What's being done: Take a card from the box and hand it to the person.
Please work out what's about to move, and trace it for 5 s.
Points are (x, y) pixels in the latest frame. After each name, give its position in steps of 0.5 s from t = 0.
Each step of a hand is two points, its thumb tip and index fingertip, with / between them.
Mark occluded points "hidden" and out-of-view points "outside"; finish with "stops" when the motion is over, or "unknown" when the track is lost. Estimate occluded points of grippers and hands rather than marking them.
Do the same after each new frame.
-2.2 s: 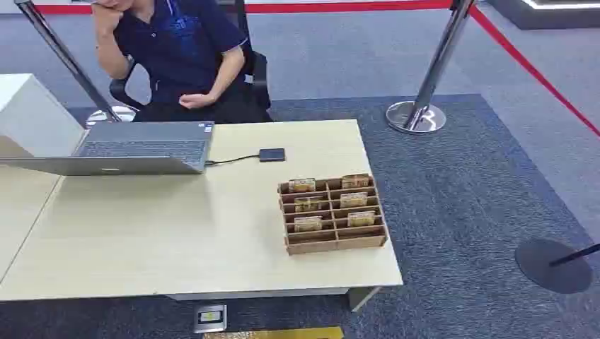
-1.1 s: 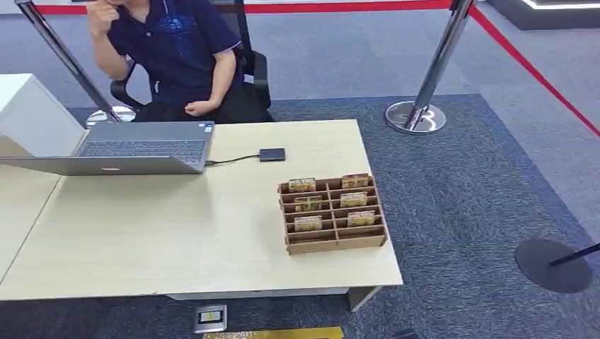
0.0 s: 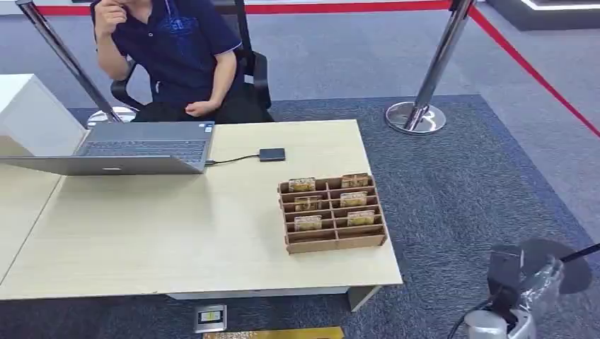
five-fingered robot hand: (521, 275)/(555, 260) (474, 256)/(496, 237) (426, 236)/(437, 214) (386, 220)/(388, 196) (369, 219)/(374, 197) (355, 220)/(362, 200) (351, 221)/(358, 203) (350, 222)/(355, 204) (346, 222)/(351, 207) (336, 223)/(337, 209) (333, 223)/(334, 209)
human hand on the left: (125, 17)/(123, 7) (140, 53)/(136, 51) (156, 90)/(148, 96) (169, 119)/(159, 131) (169, 118)/(160, 130) (168, 118)/(159, 130) (168, 118)/(159, 130) (168, 118)/(158, 130) (168, 118)/(159, 130) (158, 119)/(146, 132) (166, 116)/(158, 128)

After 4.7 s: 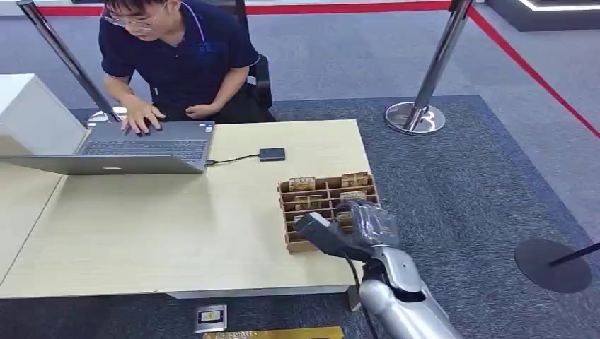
five-fingered robot hand: (333, 224)/(334, 210) (333, 223)/(335, 208) (333, 223)/(335, 208) (332, 224)/(334, 211) (332, 226)/(334, 215) (332, 227)/(335, 216) (335, 224)/(339, 210) (340, 221)/(342, 209) (344, 219)/(349, 202) stops
human hand on the left: (165, 116)/(158, 128) (166, 116)/(158, 128) (166, 116)/(158, 128) (157, 119)/(146, 132) (147, 122)/(132, 135) (139, 125)/(122, 138) stops

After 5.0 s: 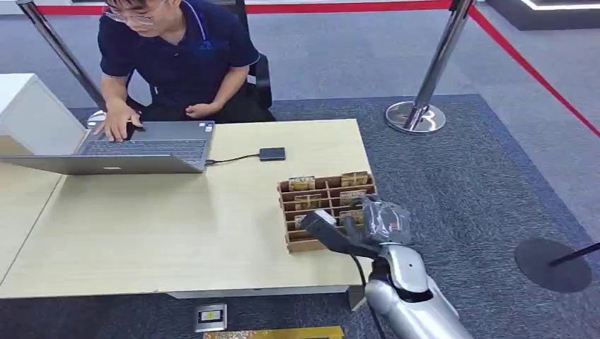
human hand on the left: (141, 125)/(126, 139) (141, 127)/(125, 140) (148, 120)/(135, 133) (163, 100)/(159, 113) (181, 93)/(183, 102) (184, 96)/(187, 105) (182, 95)/(185, 104) (179, 92)/(184, 102) stops
human hand on the right: (188, 108)/(187, 113) (188, 108)/(187, 113) (188, 108)/(187, 113) (188, 108)/(187, 113) (189, 108)/(187, 114) (189, 109)/(187, 114) (183, 102)/(179, 109) (176, 95)/(168, 102) (169, 87)/(157, 96) (172, 89)/(159, 100) (172, 91)/(158, 102)

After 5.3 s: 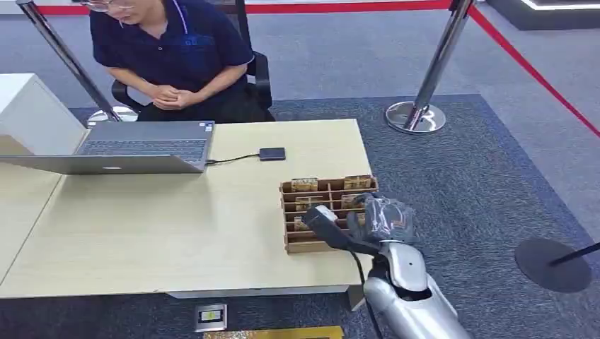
small golden patterned card: (361, 221) (361, 221) (361, 222) (363, 224) (362, 224) (360, 224) (359, 223) (356, 211) (331, 180) (287, 152) (259, 145)
five-fingered robot hand: (352, 215)/(354, 200) (353, 218)/(358, 204) (355, 222)/(358, 209) (354, 227)/(355, 218) (354, 227)/(354, 218) (353, 226)/(353, 217) (350, 225)/(351, 217) (345, 212)/(345, 202) (319, 180)/(321, 169) (277, 152)/(279, 140) (250, 150)/(254, 126)
human hand on the left: (176, 90)/(178, 99) (180, 93)/(181, 101) (181, 93)/(182, 101) (182, 93)/(183, 101) (182, 93)/(183, 101) (183, 93)/(183, 101) (183, 95)/(184, 103) (185, 98)/(185, 107) (186, 108)/(183, 115) (181, 116)/(175, 121) (175, 116)/(169, 122)
human hand on the right: (171, 91)/(156, 101) (177, 94)/(162, 107) (178, 94)/(164, 107) (178, 94)/(164, 107) (179, 94)/(164, 107) (179, 94)/(165, 107) (181, 96)/(168, 110) (183, 100)/(173, 114) (204, 94)/(198, 105) (241, 117)/(242, 128) (251, 141)/(256, 151)

